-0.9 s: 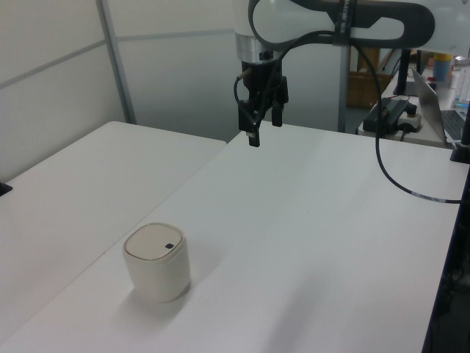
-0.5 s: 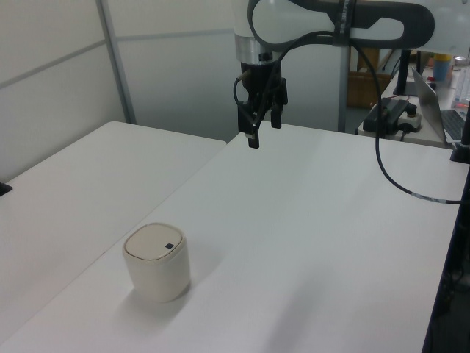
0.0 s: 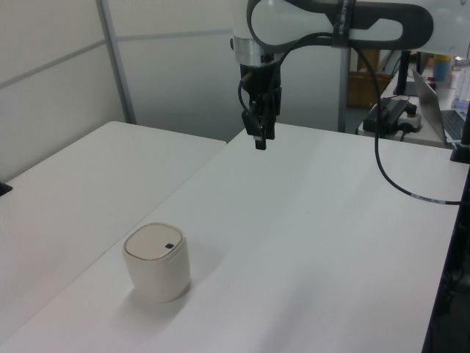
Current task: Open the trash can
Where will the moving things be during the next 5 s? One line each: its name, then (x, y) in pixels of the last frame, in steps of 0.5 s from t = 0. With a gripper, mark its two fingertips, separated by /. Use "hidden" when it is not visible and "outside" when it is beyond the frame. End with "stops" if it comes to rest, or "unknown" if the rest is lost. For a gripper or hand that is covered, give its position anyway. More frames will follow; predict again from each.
cream trash can lid: (154, 242) (154, 242) (154, 242) (154, 242) (154, 242) (154, 242) (154, 242) (150, 238) (133, 217) stops
gripper: (270, 139)/(261, 149) (266, 144)/(266, 145) (254, 157)/(254, 157) (218, 183)/(218, 184) (195, 206)/(194, 206) (174, 229)/(174, 229) (165, 242)/(165, 243) (162, 241)/(161, 242) (172, 201)/(171, 201) (214, 173)/(213, 173) (248, 152)/(247, 153)

